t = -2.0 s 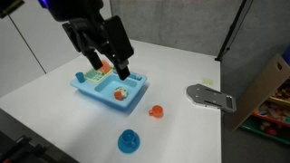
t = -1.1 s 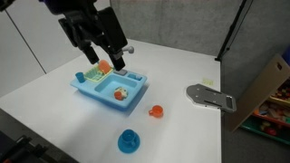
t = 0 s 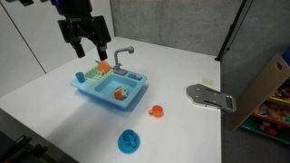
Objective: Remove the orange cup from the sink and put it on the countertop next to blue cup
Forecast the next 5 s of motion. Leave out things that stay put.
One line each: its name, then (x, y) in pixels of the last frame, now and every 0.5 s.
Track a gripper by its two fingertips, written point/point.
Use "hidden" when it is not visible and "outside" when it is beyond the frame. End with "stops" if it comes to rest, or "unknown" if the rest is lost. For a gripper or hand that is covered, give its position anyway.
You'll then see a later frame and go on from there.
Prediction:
gripper: (104, 61)/(83, 58) (106, 66)/(86, 62) (106, 65)/(86, 61) (106, 66)/(89, 61) (114, 70)/(98, 65) (119, 83)/(104, 77) (120, 83)/(106, 78) (122, 87)/(108, 82) (124, 90)/(111, 85) (125, 94)/(112, 89) (124, 96)/(112, 91)

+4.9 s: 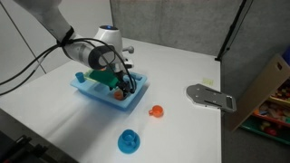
orange cup: (118, 96) (118, 96) (118, 96) (117, 96) (116, 88) (115, 84) (113, 82) (109, 79) (106, 77) (103, 77) (101, 77)
gripper: (124, 96)/(112, 91) (123, 97)/(111, 92) (123, 99)/(111, 93) (121, 99)/(114, 96) (120, 91)/(115, 89) (119, 84)/(113, 82) (118, 85)/(112, 82) (112, 81)/(106, 80) (110, 78)/(103, 78) (106, 79)/(98, 80) (106, 79)/(98, 80)

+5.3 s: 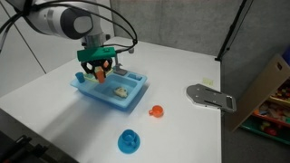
orange cup: (101, 77) (96, 76) (92, 79) (91, 80) (89, 79) (88, 78) (88, 79) (88, 80) stops
gripper: (105, 78)/(97, 79) (100, 77)/(92, 79) (96, 79)/(89, 82) (95, 80)/(88, 83) (93, 79)/(86, 82) (92, 77)/(86, 81) (92, 80)/(85, 83) (91, 80)/(85, 84) (92, 80)/(86, 84) (92, 81)/(85, 85) (95, 77)/(81, 85)

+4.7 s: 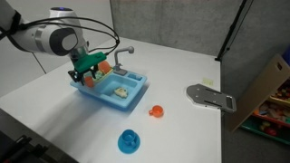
gripper: (94, 79)/(83, 85) (96, 76)/(81, 84) (99, 72)/(83, 79) (98, 74)/(80, 78) (102, 76)/(83, 76) (101, 77)/(82, 75) (101, 77)/(82, 75) (98, 75)/(79, 72) (88, 75)/(68, 69) (80, 67)/(60, 59) (73, 54)/(52, 45)

